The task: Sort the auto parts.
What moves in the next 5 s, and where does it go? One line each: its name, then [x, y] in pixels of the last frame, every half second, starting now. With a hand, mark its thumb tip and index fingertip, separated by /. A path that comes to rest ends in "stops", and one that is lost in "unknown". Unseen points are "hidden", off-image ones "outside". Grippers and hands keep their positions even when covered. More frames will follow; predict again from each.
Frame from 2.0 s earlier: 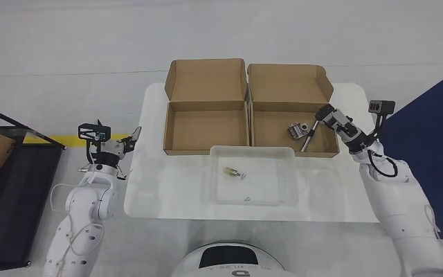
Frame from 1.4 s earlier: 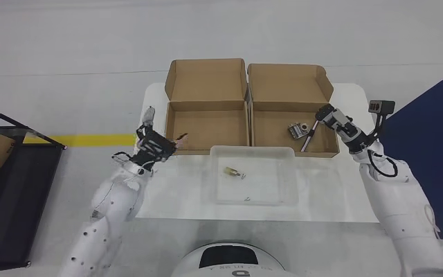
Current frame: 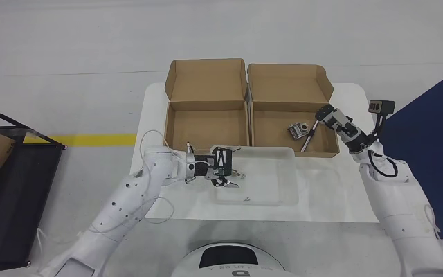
brass and silver cylindrical part: [232, 172] hidden hidden [233, 173] [235, 173] hidden [242, 157] [238, 146] [230, 134] [223, 121] [218, 111]
hand on the left: [239, 186]/[241, 148] [239, 190]/[243, 157] [234, 181]/[240, 170] [237, 181]/[236, 171] [235, 179]/[238, 171] [245, 174]/[248, 168] [248, 161]/[248, 153] [244, 150]/[244, 143] [234, 132]/[236, 130] [224, 113]/[229, 116] [218, 100]/[223, 106]

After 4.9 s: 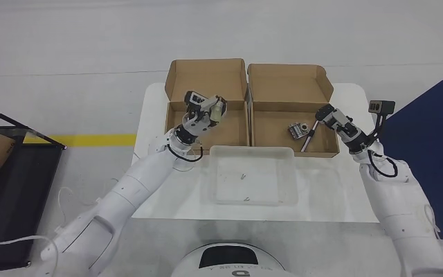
brass and silver cylindrical part: [217, 111] [221, 114] [225, 117] [220, 124] [219, 128] [223, 129] [225, 130] stops
hand on the left: [217, 98]/[223, 105] [224, 108]/[226, 108] [230, 115]/[227, 112] [223, 123]/[221, 120] [226, 120]/[210, 113] [234, 130]/[213, 120] [239, 154]/[226, 144] [243, 178]/[239, 168] [245, 182]/[243, 174] stops

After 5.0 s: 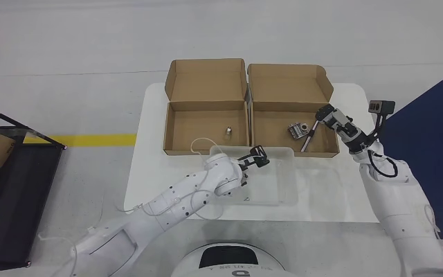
hand on the left: [246, 180]/[245, 175] [244, 153]/[242, 149] [236, 127]/[233, 125] [233, 127]/[229, 125] [234, 129]/[230, 127] [226, 109]/[228, 114] [225, 102]/[227, 106] [226, 102]/[226, 104] [224, 113]/[222, 111] [215, 125]/[214, 122] [216, 136]/[211, 129]

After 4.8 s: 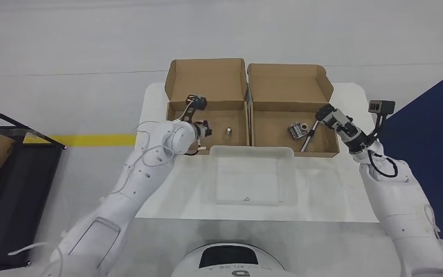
hand on the left: [210, 132]/[209, 128] [223, 143]/[214, 129] [237, 155]/[219, 131] [245, 162]/[223, 132] [249, 178]/[239, 163] [249, 194]/[245, 185] [248, 203]/[247, 195] stops

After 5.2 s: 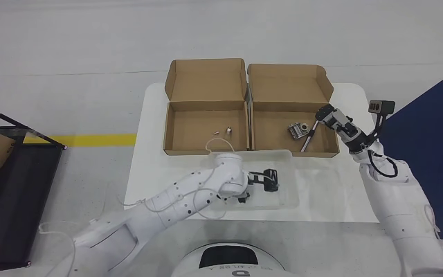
hand on the left: [246, 201]/[248, 196] [244, 201]/[246, 195] [246, 199]/[248, 195] [247, 195]/[251, 189] [249, 201]/[253, 195] [248, 201]/[251, 196] [246, 201]/[249, 196] [250, 191]/[253, 186] [250, 170]/[252, 167] [245, 145]/[246, 145] [241, 120]/[239, 124]

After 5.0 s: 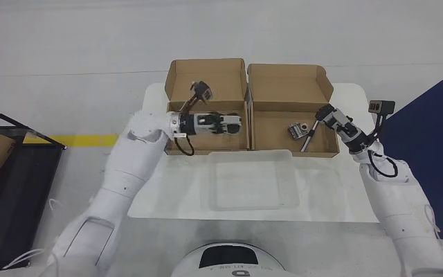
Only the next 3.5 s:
small silver screw: hidden hidden hidden [240, 130] [253, 145] hidden hidden [213, 145]
hand on the left: [241, 120]/[239, 124] [226, 101]/[227, 106] [210, 82]/[214, 89] [241, 129]/[239, 125] [253, 144]/[250, 136] [241, 126]/[236, 120] [223, 130]/[217, 125] [228, 127]/[207, 112]

